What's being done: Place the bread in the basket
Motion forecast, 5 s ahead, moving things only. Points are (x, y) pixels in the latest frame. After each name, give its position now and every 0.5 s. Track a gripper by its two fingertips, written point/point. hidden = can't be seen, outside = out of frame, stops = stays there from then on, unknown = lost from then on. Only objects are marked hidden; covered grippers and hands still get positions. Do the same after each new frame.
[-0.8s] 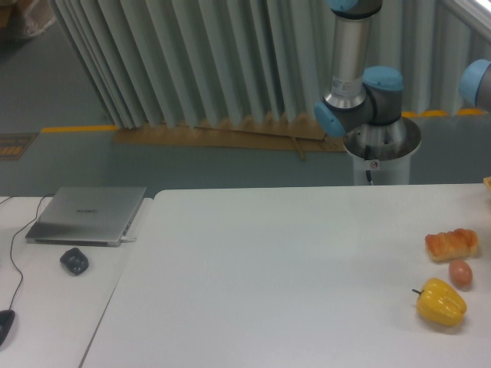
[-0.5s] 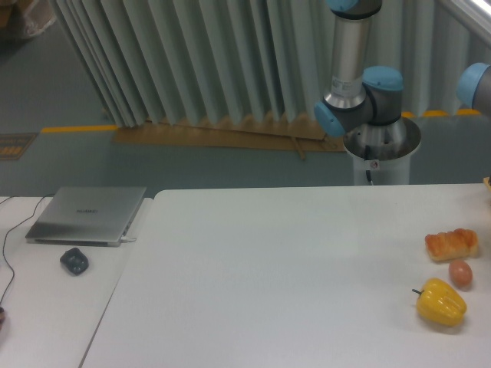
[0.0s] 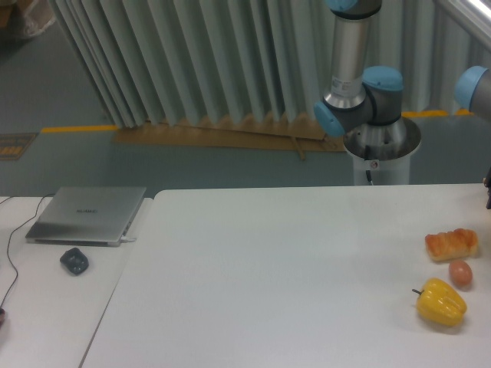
gripper: outside outside/(486, 211) (489, 251)/(470, 218) (487, 252)/(466, 219) (489, 254)/(471, 221) (479, 255)/(460, 222) (471, 257)/(453, 223) (472, 261)/(454, 228) (471, 262)/(454, 229) (467, 264)/(450, 232) (470, 259)/(458, 234)

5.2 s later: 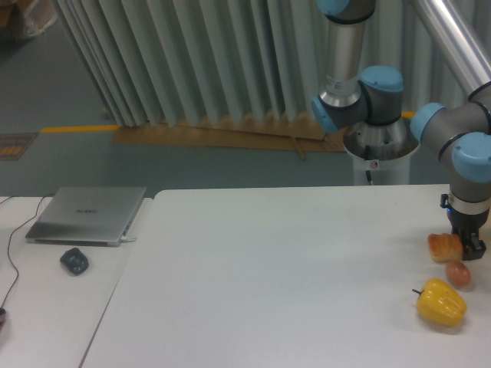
golden bread roll: (454, 247) (456, 248) (463, 248) (470, 231) (482, 207) (489, 195) hidden hidden hidden hidden hidden
gripper: (468, 260)/(456, 233) (466, 254)/(460, 242) (473, 251)/(468, 241) (481, 233)/(476, 224) outside/(488, 202) outside outside outside outside outside outside

